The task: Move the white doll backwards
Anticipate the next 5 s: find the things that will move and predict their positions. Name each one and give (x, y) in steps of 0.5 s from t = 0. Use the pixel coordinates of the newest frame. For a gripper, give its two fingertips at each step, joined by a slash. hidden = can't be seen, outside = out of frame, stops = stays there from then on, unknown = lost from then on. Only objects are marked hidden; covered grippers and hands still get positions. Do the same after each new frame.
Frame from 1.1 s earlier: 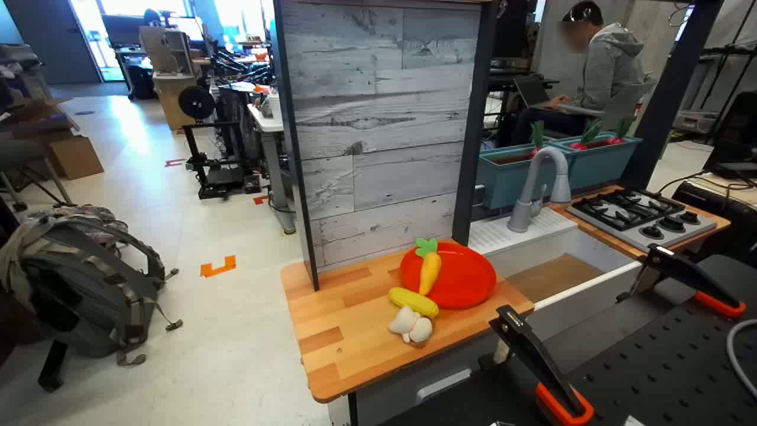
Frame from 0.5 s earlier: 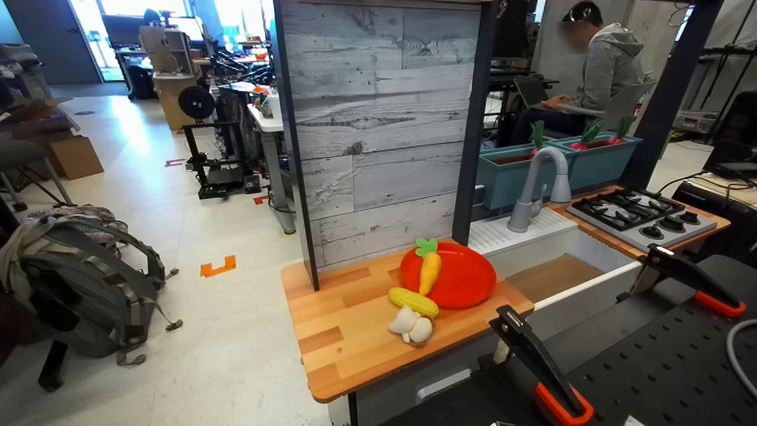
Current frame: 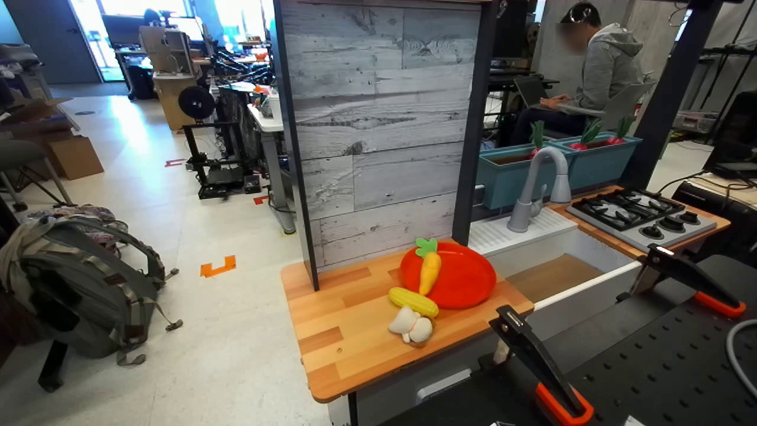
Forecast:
white plush doll: (410, 325) (410, 325) (410, 325) (410, 325) (410, 325) (411, 325) (412, 325) (413, 324) (401, 304) (387, 282) (376, 264)
gripper: (731, 1)/(700, 10) (616, 80)/(585, 87) (530, 172)/(500, 186) (492, 230)/(466, 255) (459, 269)/(438, 302) (432, 296)/(412, 334) (415, 310)/(396, 346) (408, 324)/(401, 338) (404, 312)/(402, 318) (377, 269)/(374, 275) (369, 267)/(366, 271)

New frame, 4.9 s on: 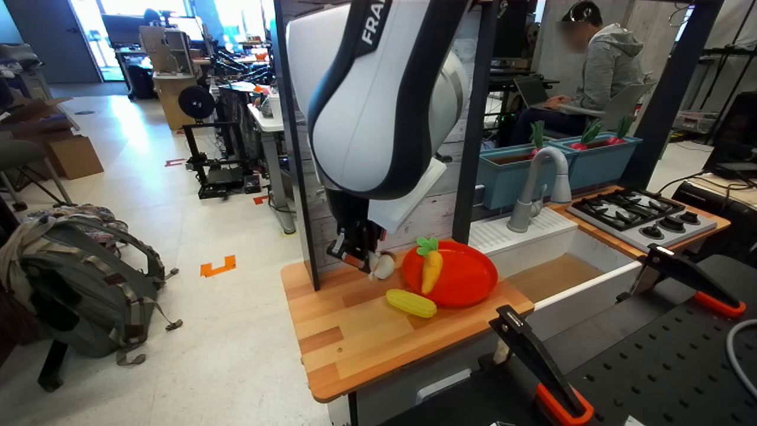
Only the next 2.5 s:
white plush doll: (376, 263) (373, 270) (364, 273) (362, 278) stops
gripper: (369, 264)/(365, 269) (369, 273)/(366, 277) (359, 272)/(355, 276) (363, 273)/(347, 291) (369, 265)/(340, 298) (384, 258)/(356, 292)

